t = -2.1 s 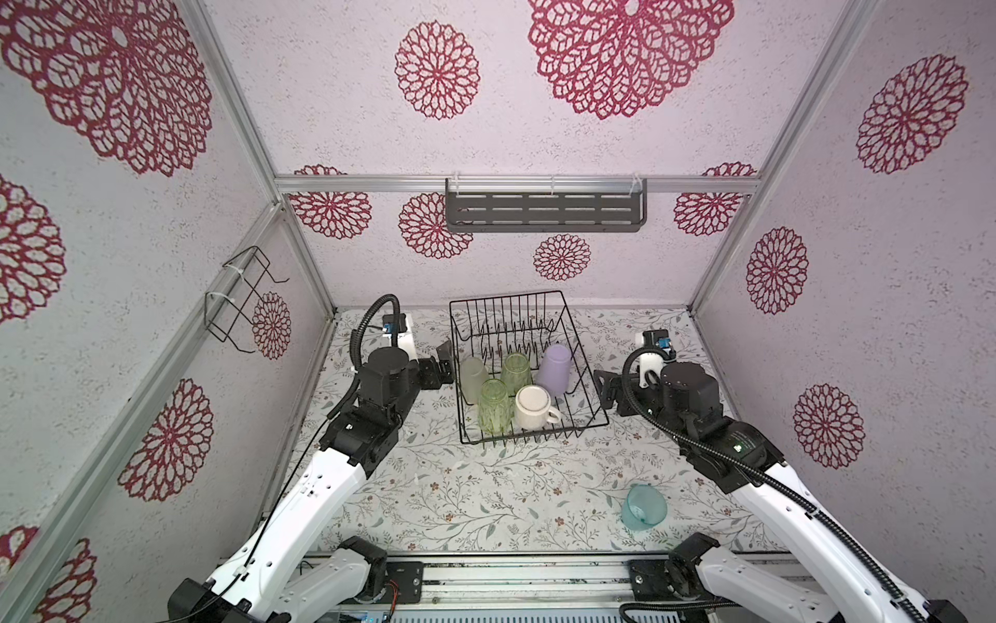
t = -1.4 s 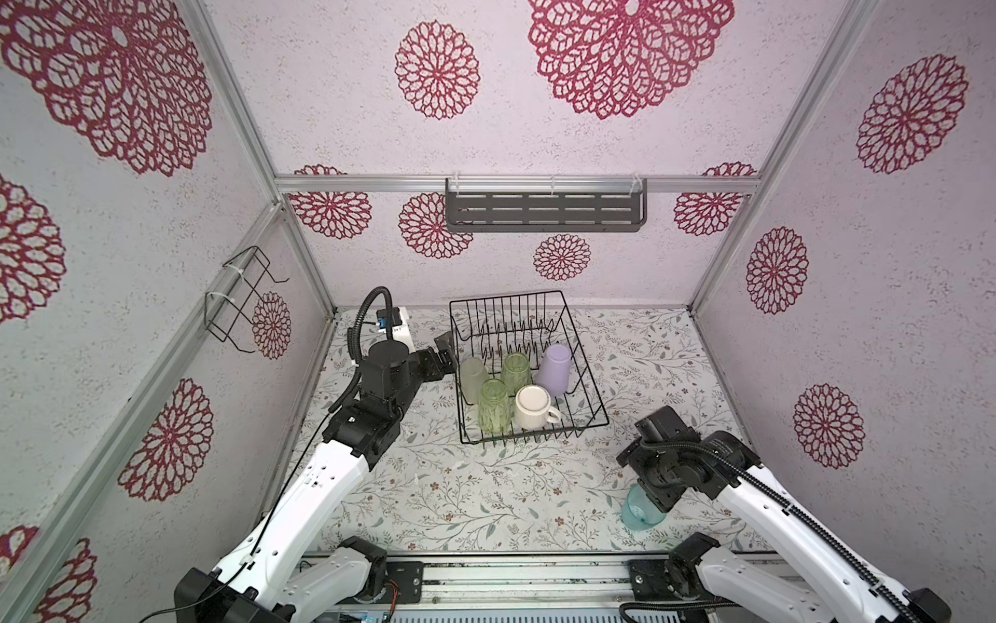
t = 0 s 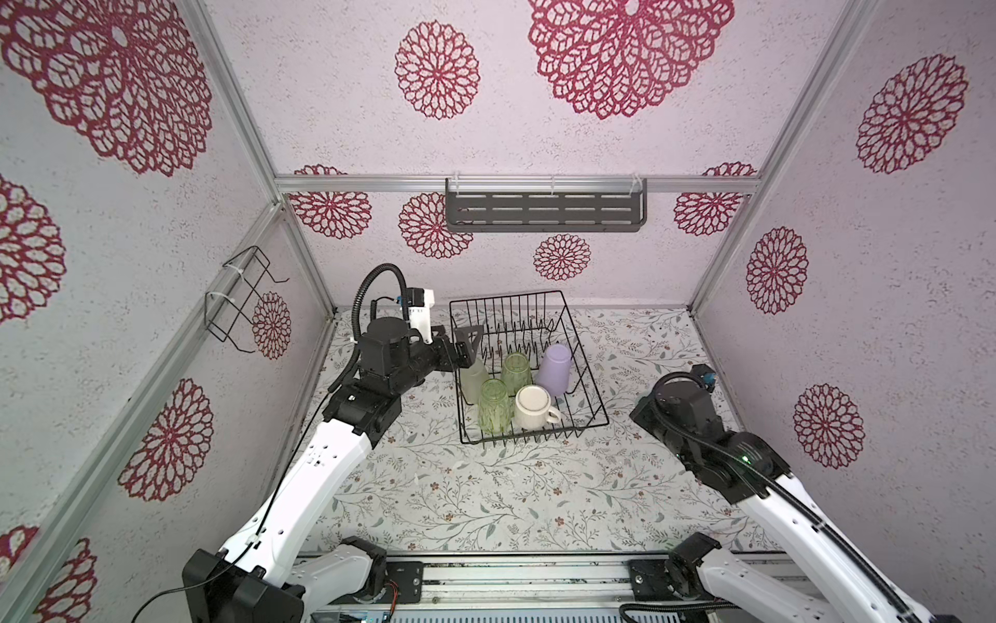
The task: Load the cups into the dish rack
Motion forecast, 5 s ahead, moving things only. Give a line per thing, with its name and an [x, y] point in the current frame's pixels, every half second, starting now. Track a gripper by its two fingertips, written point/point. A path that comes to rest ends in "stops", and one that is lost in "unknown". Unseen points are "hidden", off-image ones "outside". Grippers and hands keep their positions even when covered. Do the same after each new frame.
teal cup: hidden [635, 329] [577, 347] [554, 358] [546, 366] [543, 364] [520, 353] [506, 357] [499, 359] [495, 357] [506, 368]
black wire dish rack: [524, 369] [524, 369] [524, 369] [524, 369] [524, 369] [524, 369] [524, 369] [524, 369] [516, 370] [495, 373] [486, 374]
white mug: [535, 408] [535, 408] [535, 408] [535, 408] [535, 408] [535, 408] [535, 408] [535, 408] [524, 410] [497, 414] [484, 416]
lavender cup: [556, 369] [556, 369] [556, 369] [556, 369] [556, 369] [556, 369] [556, 369] [556, 369] [549, 372] [532, 380] [524, 383]
green glass: [493, 407] [493, 407] [493, 407] [493, 407] [493, 407] [493, 407] [493, 407] [493, 407] [483, 406] [458, 405] [447, 405]
green glass: [517, 375] [517, 375] [517, 375] [517, 375] [517, 375] [517, 375] [517, 375] [517, 375] [510, 376] [493, 378] hidden
pale frosted glass: [473, 380] [473, 380] [473, 380] [473, 380] [473, 380] [473, 380] [473, 380] [473, 380] [466, 379] [450, 375] hidden
robot's left gripper: [444, 329]/[481, 329] [510, 336]/[526, 341] [536, 352]/[542, 357] [543, 365]/[551, 370] [545, 369]/[551, 373] [540, 364]/[545, 367] [510, 353]/[524, 351] [486, 358]/[508, 359] [482, 357]/[505, 358] [480, 357]/[504, 357] [475, 362]/[500, 367]
robot's right gripper: [642, 402]/[644, 403] [621, 338]/[623, 338] [572, 366]/[574, 364] [551, 378]/[552, 375] [544, 387]/[544, 384] [547, 383]/[550, 373] [566, 360]/[580, 348] [588, 382]/[610, 381] [588, 403]/[596, 402] [548, 425]/[559, 423] [561, 406]/[576, 404]

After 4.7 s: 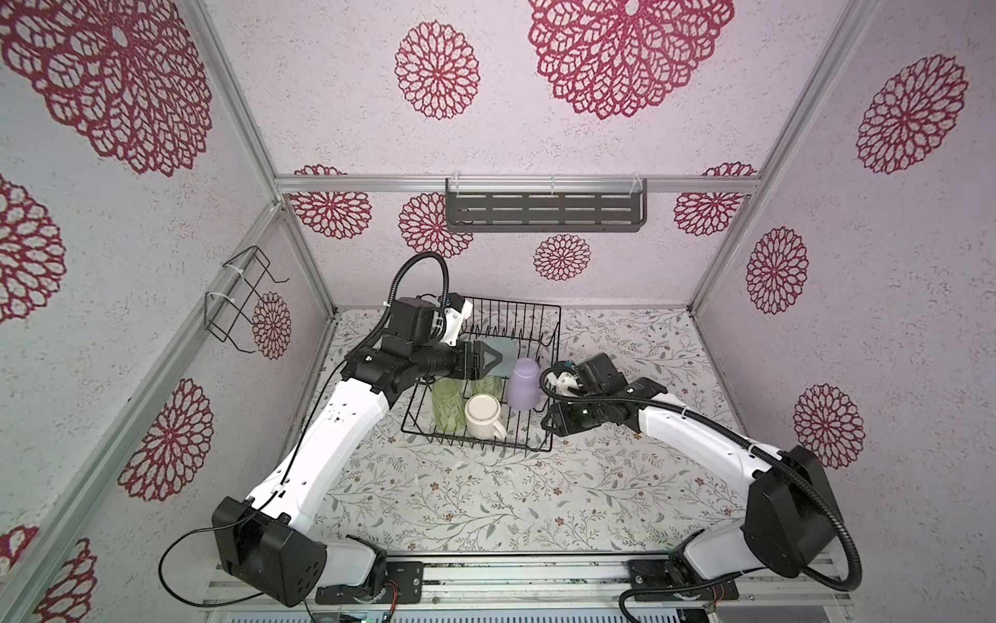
teal cup: [493, 357] [517, 379] [524, 398] [524, 412] [522, 419] stops
robot's left gripper: [475, 356]/[500, 358] [490, 370]/[516, 380] [509, 389]/[534, 403] [506, 402]/[530, 417] [510, 408]/[534, 423] [509, 410]/[534, 426] [509, 412]/[534, 428] [507, 413]/[534, 430] [508, 409]/[537, 425] [502, 377]/[535, 393] [410, 342]/[451, 343]
robot's right gripper: [543, 426]/[555, 423] [587, 392]/[606, 391] [619, 402]/[640, 406] [617, 403]/[638, 407] [619, 406]/[641, 410] [621, 406]/[642, 409] [621, 407]/[642, 411] [620, 407]/[642, 411] [620, 407]/[642, 411] [623, 400]/[645, 403] [579, 408]/[599, 406]

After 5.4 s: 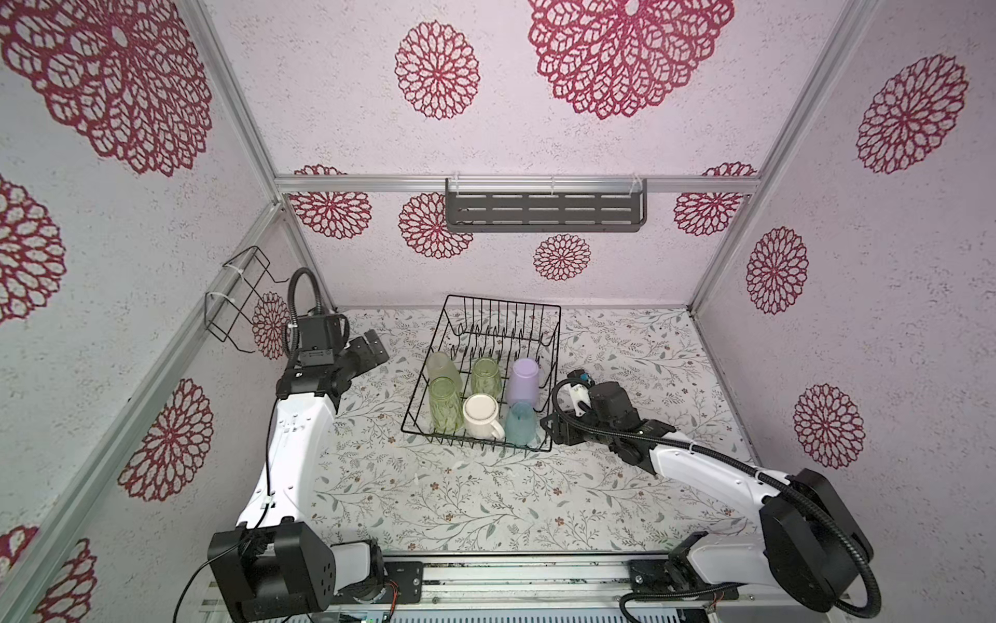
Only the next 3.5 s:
robot's left gripper: [343, 363]/[381, 343] [333, 387]/[359, 357] [344, 386]/[373, 361] [344, 388]/[378, 369] [355, 394]/[394, 387] [349, 388]/[388, 382] stops
robot's right gripper: [541, 423]/[563, 418] [545, 419]/[567, 416] [565, 421]/[590, 418] [614, 394]/[654, 397] [645, 412]/[687, 418] [638, 398]/[678, 401] stops

